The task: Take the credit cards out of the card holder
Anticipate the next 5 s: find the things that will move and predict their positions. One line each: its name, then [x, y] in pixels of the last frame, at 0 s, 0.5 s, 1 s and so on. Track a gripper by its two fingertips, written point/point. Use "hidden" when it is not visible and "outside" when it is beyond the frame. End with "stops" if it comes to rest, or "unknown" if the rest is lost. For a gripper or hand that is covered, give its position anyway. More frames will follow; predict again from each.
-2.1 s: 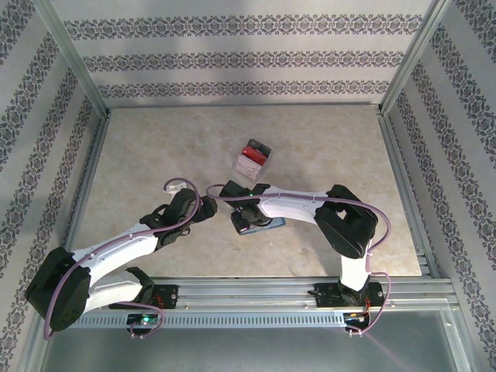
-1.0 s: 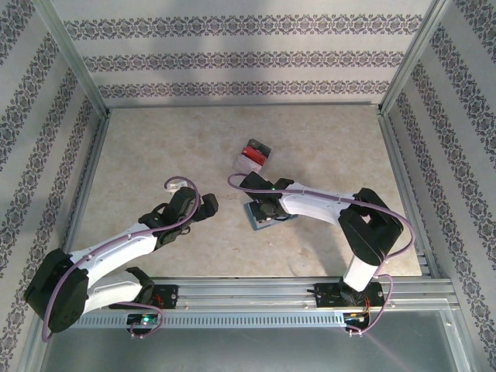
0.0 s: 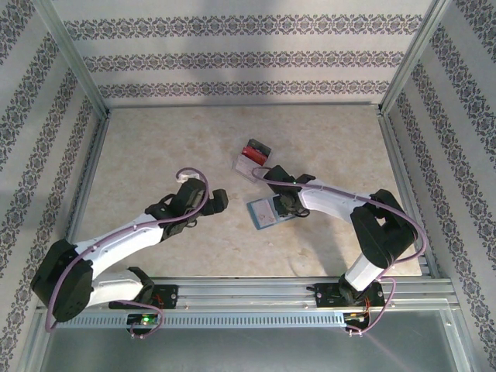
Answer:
blue card holder: [273, 210] [273, 210] [263, 215] stops
pale pink credit card: [263, 213] [263, 213] [253, 218] stops
robot's left gripper: [199, 199]/[224, 195] [202, 201]/[227, 198] [208, 198]/[233, 196] [226, 200]/[244, 200] [242, 217]/[249, 217] [241, 211]/[246, 211] [239, 207]/[244, 207] [242, 212]/[246, 212] stops
robot's right gripper: [284, 209]/[293, 207] [281, 209]/[289, 208] [268, 215]/[274, 214] [280, 208]/[285, 208] [274, 204]/[279, 204] [266, 208]/[271, 208] [256, 215]/[261, 215] stops

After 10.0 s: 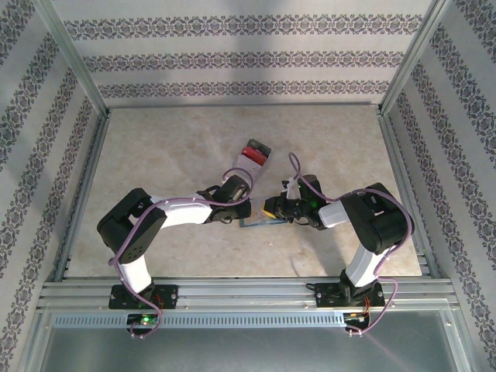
pale pink credit card: [259, 212] [259, 212] [260, 212] [261, 211] [263, 212] [263, 213] [264, 214] [265, 214] [269, 214] [274, 214] [273, 207]
robot's right gripper: [261, 208]/[261, 209] [261, 209]/[261, 209] [262, 209]/[262, 209] [264, 208]/[264, 208] [266, 209]/[266, 209] [267, 211]/[267, 211] [266, 212]/[266, 212] [269, 211]/[269, 211] [271, 212]/[271, 212] [275, 212]/[276, 212] [281, 210]/[281, 211]

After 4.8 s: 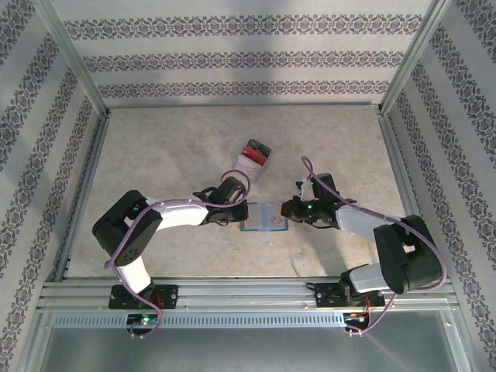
pale pink credit card: [277, 215] [267, 196] [257, 178] [249, 163] stops
robot's left gripper: [246, 212]/[248, 212] [244, 209]/[250, 209] [222, 205]/[245, 202] [204, 205]/[229, 201] [199, 206]/[224, 201] [199, 206]/[224, 201] [199, 206]/[223, 201] [199, 207]/[223, 201] [196, 207]/[221, 200] stops
robot's right gripper: [279, 212]/[279, 212] [280, 201]/[280, 201] [261, 181]/[261, 181] [251, 162]/[251, 162] [249, 156]/[249, 156] [251, 156]/[251, 156] [250, 160]/[251, 159] [249, 160]/[251, 158] [255, 171]/[261, 167] [254, 210]/[265, 205] [246, 218]/[261, 213]

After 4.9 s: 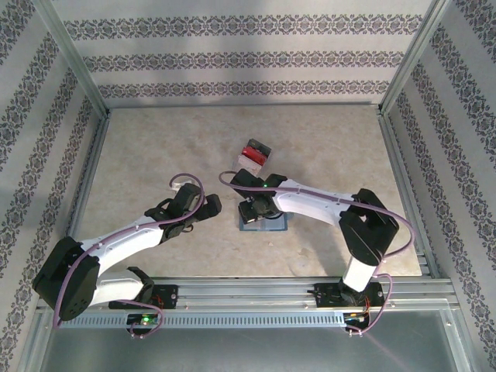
robot's left gripper: [193, 208]/[217, 201] [193, 208]/[217, 200] [192, 209]/[216, 201] [192, 209]/[216, 201] [192, 209]/[216, 201] [194, 207]/[218, 199] [207, 204]/[226, 200] [235, 210]/[242, 209] [245, 212]/[245, 211] stops
robot's right gripper: [247, 217]/[261, 212] [241, 220]/[259, 215] [245, 225]/[261, 220] [251, 222]/[260, 220] [261, 217]/[271, 214] [276, 217]/[285, 215] [291, 214]/[298, 214] [280, 209]/[288, 209] [262, 214]/[268, 214] [257, 216]/[263, 216] [254, 216]/[261, 217]

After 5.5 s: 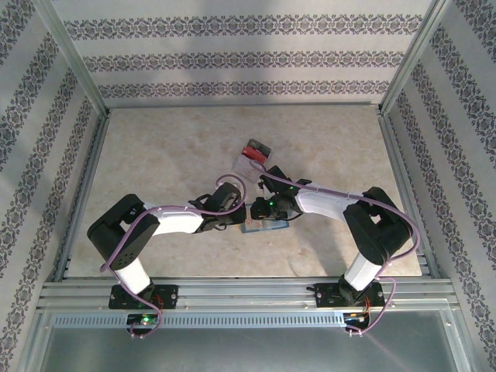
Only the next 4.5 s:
robot's right gripper: [253, 217]/[260, 217] [254, 217]/[261, 218] [255, 218]/[262, 219] [254, 217]/[260, 218] [253, 217]/[257, 219] [256, 215]/[258, 216] [259, 212]/[260, 213] [261, 212]/[263, 214] [263, 211]/[264, 213] [264, 212]/[266, 213]

